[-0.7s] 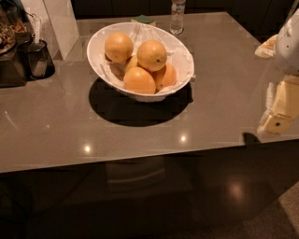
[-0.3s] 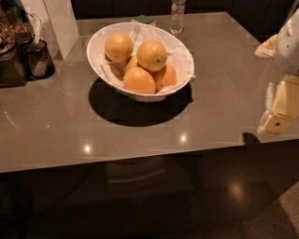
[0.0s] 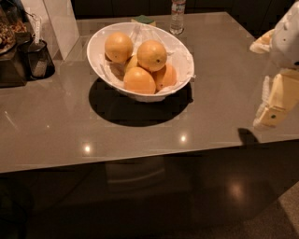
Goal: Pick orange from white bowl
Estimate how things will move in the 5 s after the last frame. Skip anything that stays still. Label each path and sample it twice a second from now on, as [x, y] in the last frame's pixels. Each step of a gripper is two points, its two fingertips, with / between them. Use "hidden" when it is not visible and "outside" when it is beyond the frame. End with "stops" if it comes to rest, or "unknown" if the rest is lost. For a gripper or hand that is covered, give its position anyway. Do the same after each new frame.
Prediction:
orange: [152, 56] [152, 56] [152, 56] [152, 56] [152, 56] [151, 55] [150, 54] [149, 53] [154, 44] [161, 30] [166, 17]
robot gripper: [251, 49]/[257, 126] [206, 36]/[220, 98] [178, 28]/[196, 84] [162, 27]/[181, 79] [150, 31]/[169, 77] [143, 38]/[157, 77] [144, 41]/[152, 73] [145, 41]/[151, 71] [149, 31]/[154, 63] [154, 17]/[159, 53] [159, 5]/[163, 44]

